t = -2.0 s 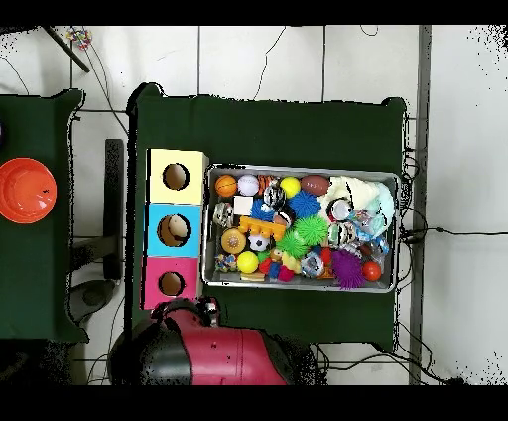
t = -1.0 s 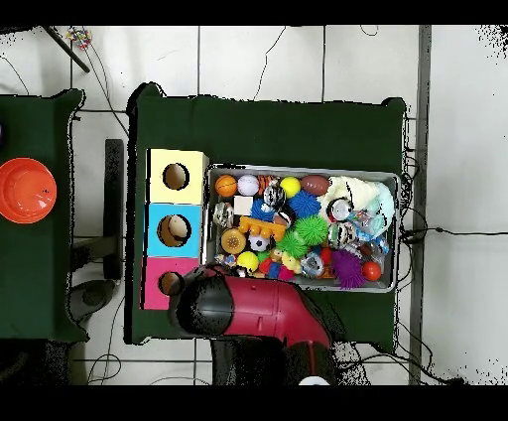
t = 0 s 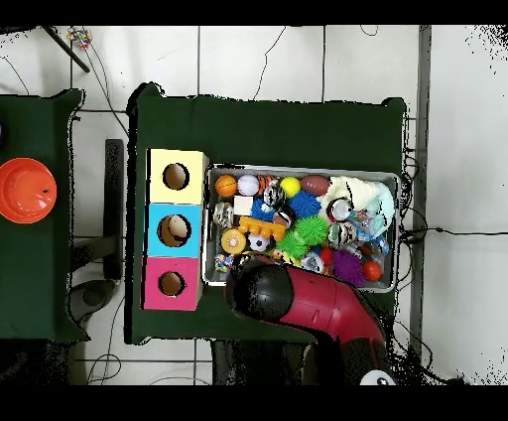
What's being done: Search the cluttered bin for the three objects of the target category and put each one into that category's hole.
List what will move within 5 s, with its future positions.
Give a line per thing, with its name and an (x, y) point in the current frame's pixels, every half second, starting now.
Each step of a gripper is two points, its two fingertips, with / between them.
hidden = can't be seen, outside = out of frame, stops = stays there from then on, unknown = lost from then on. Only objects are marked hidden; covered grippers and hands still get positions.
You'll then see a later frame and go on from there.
gripper: (255, 261)/(272, 263) (272, 257)/(288, 260) (290, 255)/(306, 259) (304, 253)/(320, 257) (306, 250)/(322, 252) (308, 260)/(323, 261) stops

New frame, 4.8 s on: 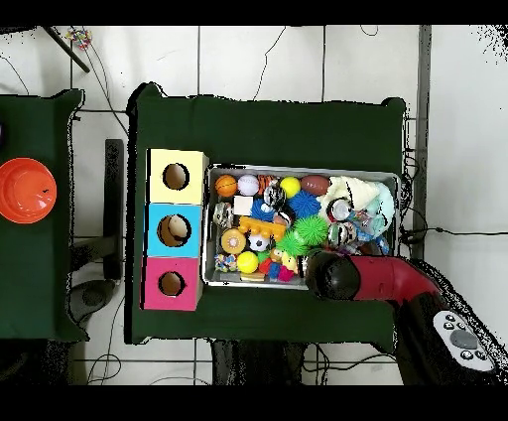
gripper: (308, 261)/(323, 259) (310, 261)/(325, 259) (327, 269)/(342, 268) (325, 277)/(339, 276) (307, 281)/(321, 281) (305, 280)/(318, 280) (295, 280)/(309, 279) (283, 278)/(297, 275) (283, 279)/(297, 275) (290, 280)/(304, 276) (298, 281)/(313, 278)

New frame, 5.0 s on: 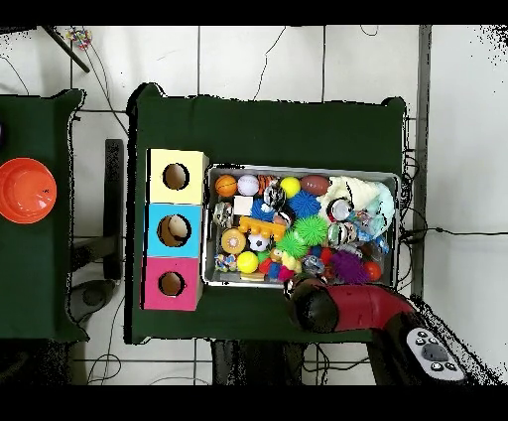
gripper: (298, 281)/(313, 278) (303, 282)/(318, 280) (305, 283)/(320, 281) (306, 286)/(321, 284) (306, 285)/(321, 283) (302, 269)/(316, 266) (302, 265)/(315, 258) (302, 269)/(313, 259) (297, 267)/(308, 257) (290, 258)/(301, 248) (288, 255)/(300, 244)

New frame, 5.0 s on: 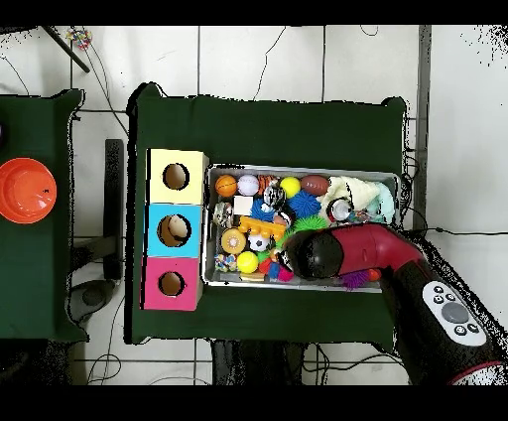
gripper: (288, 255)/(300, 244) (291, 250)/(303, 240) (304, 248)/(316, 239) (321, 256)/(334, 247) (318, 258)/(331, 250) (300, 265)/(312, 257) (291, 268)/(303, 260) (293, 270)/(304, 261) (296, 270)/(306, 260) (300, 268)/(311, 258) (304, 267)/(315, 257)

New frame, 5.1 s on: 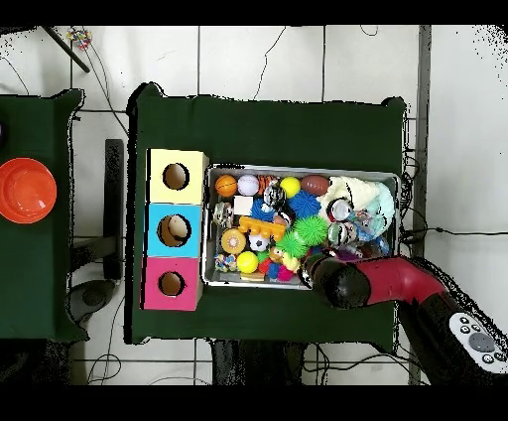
gripper: (304, 267)/(315, 257) (308, 265)/(319, 256) (315, 266)/(326, 256) (314, 267)/(325, 257) (317, 269)/(328, 260) (321, 270)/(331, 264) (322, 270)/(331, 266) (319, 260)/(324, 258) (308, 246)/(314, 244) (287, 235)/(293, 232) (255, 226)/(261, 224)

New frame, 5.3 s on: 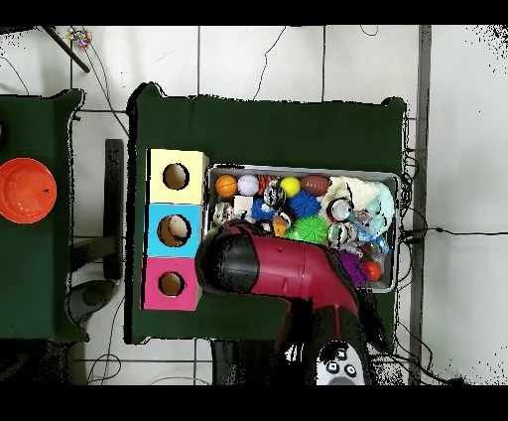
gripper: (251, 228)/(257, 226) (255, 236)/(262, 235) (239, 243)/(245, 242) (212, 234)/(219, 233) (205, 225)/(211, 225) (203, 221)/(210, 221) (185, 222)/(192, 222) (171, 226)/(178, 226) stops

